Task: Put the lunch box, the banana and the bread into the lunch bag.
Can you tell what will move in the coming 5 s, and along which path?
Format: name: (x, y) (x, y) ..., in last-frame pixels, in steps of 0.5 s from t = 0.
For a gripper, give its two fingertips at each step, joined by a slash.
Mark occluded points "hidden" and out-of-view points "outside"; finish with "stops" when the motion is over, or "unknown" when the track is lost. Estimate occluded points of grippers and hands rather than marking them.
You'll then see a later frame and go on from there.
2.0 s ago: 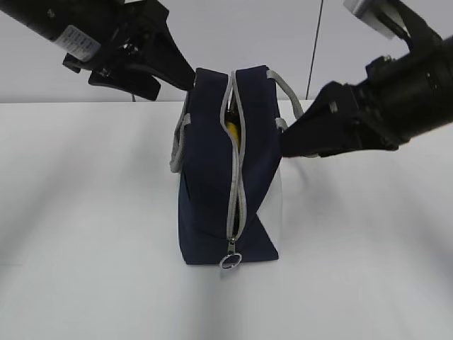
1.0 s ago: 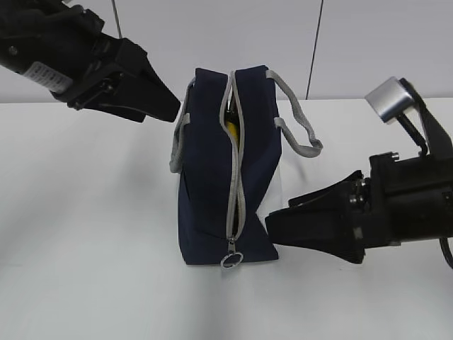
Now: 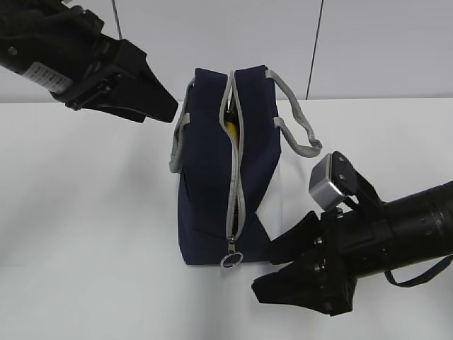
robot's left gripper: (151, 115)/(174, 114) (149, 116)/(172, 115) (148, 117)/(170, 117) (147, 118)/(169, 119) stops
robot's right gripper: (257, 293)/(264, 257) (237, 310)/(244, 275) (230, 298)/(239, 267) (229, 293)/(240, 263) (228, 308)/(236, 277) (223, 295)/(232, 266) (220, 281)/(231, 253) (215, 261)/(230, 237) (221, 255)/(231, 239) (229, 253)/(236, 241) (232, 254)/(238, 242)

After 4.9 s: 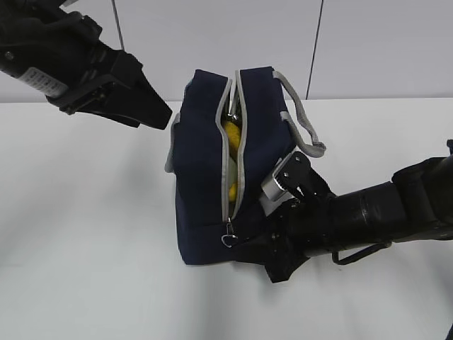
navy lunch bag: (227, 165) (227, 165) (227, 165) (227, 165) (227, 165) (227, 165) (228, 163) (228, 158) (226, 152) (224, 146) (223, 141)
robot's left gripper: (146, 120)/(167, 121) (146, 120)/(167, 121) (146, 120)/(167, 121) (146, 121)/(167, 122) (146, 121)/(167, 122) (146, 122)/(167, 123) (146, 122)/(167, 123) (145, 122)/(166, 124) (145, 123)/(165, 126) (148, 154)/(167, 161) (143, 171)/(162, 180)
robot's right gripper: (232, 254)/(238, 242) (229, 255)/(235, 239) (224, 263)/(230, 247) (219, 264)/(222, 256) (221, 264)/(221, 264) (236, 261)/(236, 261) (242, 242)/(242, 242) (237, 196)/(237, 196) (229, 158)/(229, 158) (222, 122)/(222, 122) (217, 83)/(217, 83)

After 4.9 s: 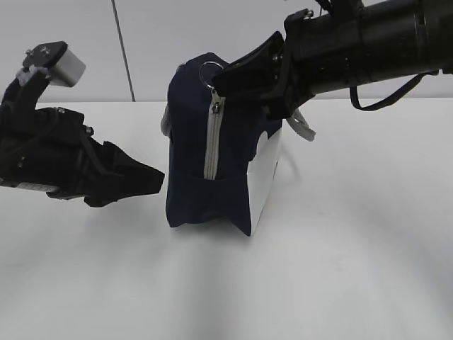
navy lunch bag: (223, 141) (223, 144) (223, 148) (223, 149) (223, 149) (222, 153) (224, 158) (224, 161) (231, 164) (228, 172) (228, 173)
robot's left gripper: (144, 173)/(163, 182) (153, 148)/(176, 161) (180, 168)/(200, 183) (190, 179)/(190, 180) (191, 180)/(191, 180) (191, 194)/(191, 194) (192, 202)/(192, 202) (191, 209)/(191, 209) (196, 209)/(201, 212) (182, 168)/(198, 162) (178, 150)/(194, 143)
robot's right gripper: (218, 85)/(218, 85) (224, 102)/(224, 102) (224, 105)/(224, 105) (225, 106)/(225, 106) (224, 101)/(224, 101) (225, 65)/(225, 65) (237, 66)/(237, 66) (227, 55)/(227, 55) (224, 57)/(224, 57) (226, 74)/(226, 74) (226, 74)/(226, 74)

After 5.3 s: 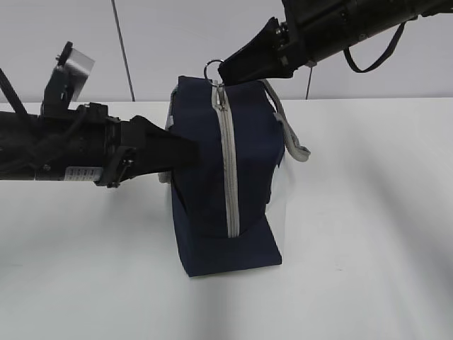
navy lunch bag: (228, 174) (227, 174) (228, 174) (226, 177) (224, 182) (221, 188) (216, 190) (212, 188) (205, 189) (195, 192) (194, 193)
robot's left gripper: (184, 159)/(199, 153) (194, 161)/(194, 161) (197, 160)/(198, 160) (201, 166)/(201, 166) (202, 182)/(203, 182) (203, 186)/(205, 186) (163, 143)/(174, 119) (149, 85)/(166, 58) (106, 55)/(132, 39) (103, 90)/(130, 79) (111, 118)/(136, 105)
robot's right gripper: (226, 74)/(226, 74) (227, 74)/(227, 74) (228, 69)/(228, 69) (223, 48)/(223, 48) (218, 60)/(218, 60) (226, 69)/(226, 69) (224, 81)/(224, 81) (225, 79)/(225, 79) (224, 77)/(224, 77) (224, 76)/(224, 76) (222, 73)/(222, 73)

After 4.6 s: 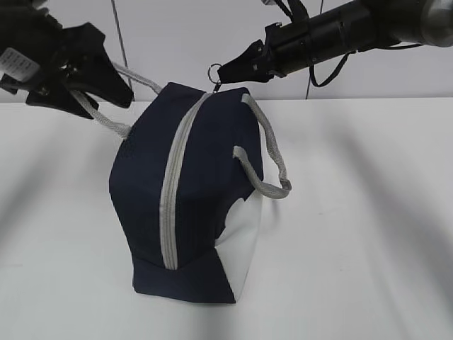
navy lunch bag: (193, 193) (194, 193) (195, 193) (195, 193) (195, 193) (195, 193) (195, 193) (195, 193) (194, 195) (194, 194) (200, 180)
robot's left gripper: (101, 110)/(128, 100) (117, 113)/(142, 99) (119, 120)/(142, 105) (92, 132)/(117, 123) (45, 123)/(80, 117) (67, 89)/(102, 75) (132, 83)/(159, 63) (167, 101)/(192, 82) (189, 99)/(191, 97) (191, 98)/(192, 97) (201, 81)/(201, 81)
robot's right gripper: (224, 76)/(224, 76) (221, 71)/(221, 71) (220, 72)/(220, 72) (220, 73)/(220, 73) (220, 73)/(220, 73) (220, 73)/(220, 73) (220, 73)/(220, 73) (220, 73)/(220, 73) (224, 73)/(224, 73) (226, 85)/(226, 85) (231, 87)/(231, 87)

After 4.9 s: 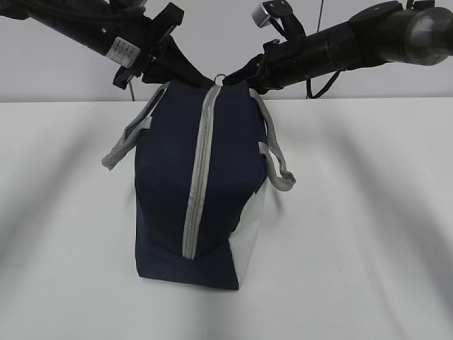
navy lunch bag: (200, 181) (195, 179) (190, 177) (187, 176) stops
robot's left gripper: (200, 83)/(201, 83) (200, 76)/(201, 76) (190, 78)/(200, 70) (130, 66)/(155, 52) (62, 80)/(97, 76) outside/(39, 135) outside outside stops
robot's right gripper: (230, 86)/(230, 86) (235, 112)/(235, 112) (232, 95)/(237, 92) (248, 71)/(260, 74) (279, 77)/(297, 82) (326, 71)/(349, 74) (432, 128)/outside outside outside stops

